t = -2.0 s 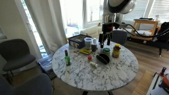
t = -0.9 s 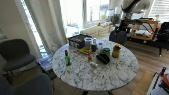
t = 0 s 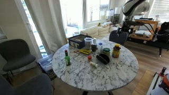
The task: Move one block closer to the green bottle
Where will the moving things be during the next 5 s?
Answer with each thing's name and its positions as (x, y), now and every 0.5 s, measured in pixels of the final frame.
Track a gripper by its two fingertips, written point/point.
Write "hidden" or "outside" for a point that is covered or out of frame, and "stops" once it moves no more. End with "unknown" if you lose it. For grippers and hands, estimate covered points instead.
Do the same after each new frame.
gripper: (127, 37)/(119, 37) (125, 38)/(117, 38) (124, 37)/(117, 37) (116, 39)/(109, 38) (110, 39)/(104, 38) (108, 40)/(101, 39) (105, 45)/(99, 45) (107, 46)/(101, 45) stops

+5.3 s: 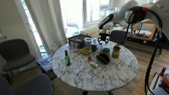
small wooden block: hidden hidden hidden hidden (104, 41) (102, 33) (100, 31) (95, 26) (89, 21) (83, 29) (86, 47)
gripper: (106, 45)/(100, 44) (104, 47)/(99, 46) (103, 48)/(100, 48) (102, 48)/(101, 48) (105, 42)/(104, 41) (103, 33)/(101, 32) (102, 32)/(100, 32) (90, 23)/(89, 23) (88, 21)/(87, 21) (82, 28)/(81, 28) (86, 46)/(85, 47)

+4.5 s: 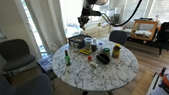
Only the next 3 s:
small wooden block: (83, 28) (86, 46) (85, 50) (84, 53) (82, 55) (82, 56) (81, 57)
gripper: (83, 27)/(81, 27) (85, 45)/(84, 46) (88, 50)/(87, 51) (85, 52)/(84, 52) (83, 55)/(82, 55) (83, 56)/(81, 56) (83, 57)/(81, 57)

